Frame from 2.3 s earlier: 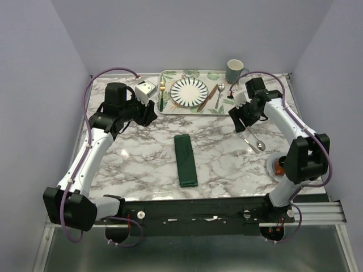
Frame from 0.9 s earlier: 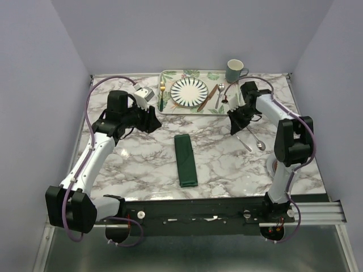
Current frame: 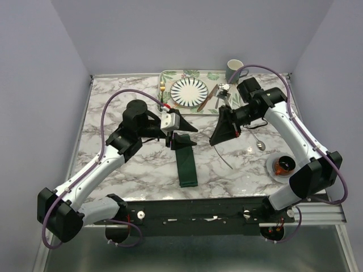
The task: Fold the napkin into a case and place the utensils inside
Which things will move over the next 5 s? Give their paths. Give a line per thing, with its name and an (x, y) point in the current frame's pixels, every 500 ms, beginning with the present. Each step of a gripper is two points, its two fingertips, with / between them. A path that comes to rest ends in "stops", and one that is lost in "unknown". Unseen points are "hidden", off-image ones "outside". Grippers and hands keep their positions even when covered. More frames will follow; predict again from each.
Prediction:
silver fork: (220, 155) (216, 157) (212, 156) (207, 156) (204, 151) (193, 134) (190, 129) (191, 132) (181, 146) (177, 149) (179, 149)
robot's left gripper: (198, 130)/(198, 143) (203, 139)/(203, 144) (199, 145)/(199, 145) (193, 146)/(193, 146) (190, 141)/(190, 141) (172, 114)/(175, 115) (180, 109)/(181, 109) (181, 110)/(181, 110) (177, 128)/(177, 128) (176, 133)/(176, 133) (178, 130)/(178, 130)
robot's right gripper: (210, 142)/(210, 142) (207, 149)/(207, 149) (213, 155)/(210, 146) (213, 167)/(213, 157) (205, 159)/(205, 159) (192, 143)/(192, 143) (186, 136)/(186, 136) (186, 140)/(189, 138) (210, 138)/(216, 133) (212, 141)/(217, 136) (212, 141)/(217, 136)

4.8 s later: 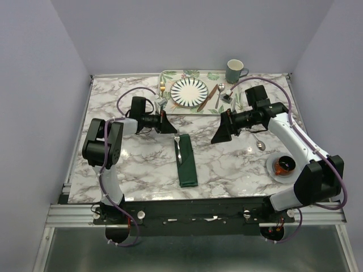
silver fork: (179, 148) (180, 151) (181, 153) (182, 155) (182, 157) (182, 160) (181, 163) stops
robot's left gripper: (177, 131)/(177, 131) (179, 134)/(179, 134) (180, 141)/(180, 141) (180, 139)/(180, 139) (179, 142)/(179, 142) (179, 146)/(179, 146) (178, 148)/(178, 148) (179, 153)/(179, 153) (177, 152)/(179, 153) (174, 140)/(177, 143) (161, 116)/(167, 124)
robot's right gripper: (212, 141)/(217, 136) (212, 141)/(217, 136) (212, 141)/(217, 136) (209, 171)/(210, 167) (195, 191)/(194, 188) (191, 195)/(190, 193) (190, 194)/(190, 191) (190, 192)/(189, 190) (190, 192)/(189, 189) (192, 194)/(190, 189) (231, 137)/(237, 130)

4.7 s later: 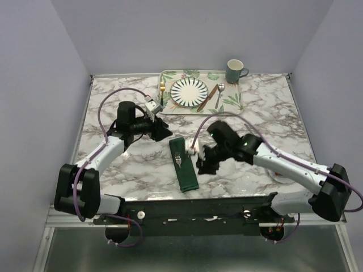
robot's left gripper: (168, 126)/(172, 133) (160, 113)/(167, 121) (160, 112)/(166, 121) (168, 117)/(172, 126) (208, 142)/(204, 152) (217, 161)/(211, 166) (216, 158)/(211, 163) (218, 159)/(213, 163) (218, 154)/(214, 159) (221, 156)/(216, 160) (220, 161)/(219, 162)
robot's right gripper: (199, 172)/(198, 162) (249, 132)/(256, 128) (253, 137)/(260, 135) (253, 140)/(253, 140) (217, 143)/(217, 143) (210, 152)/(210, 152) stops

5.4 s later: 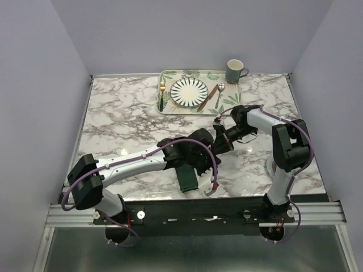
silver spoon: hidden hidden (180, 133) (180, 135) (181, 140) (181, 145) (183, 150) (184, 157) (185, 160) stops
robot's left gripper: (219, 163)/(219, 163) (209, 126)/(209, 126) (174, 112)/(174, 112) (175, 124)/(175, 124) (174, 129)/(174, 129) (176, 134)/(176, 134) (179, 138)/(179, 138) (181, 144)/(181, 144) (183, 147)/(183, 147) (181, 145)/(184, 145) (179, 144)/(182, 145)
robot's right gripper: (210, 155)/(210, 155) (220, 124)/(225, 126) (217, 167)/(218, 153) (207, 191)/(204, 183) (198, 195)/(197, 194) (195, 195)/(194, 195) (194, 192)/(194, 192) (192, 190)/(192, 190) stops

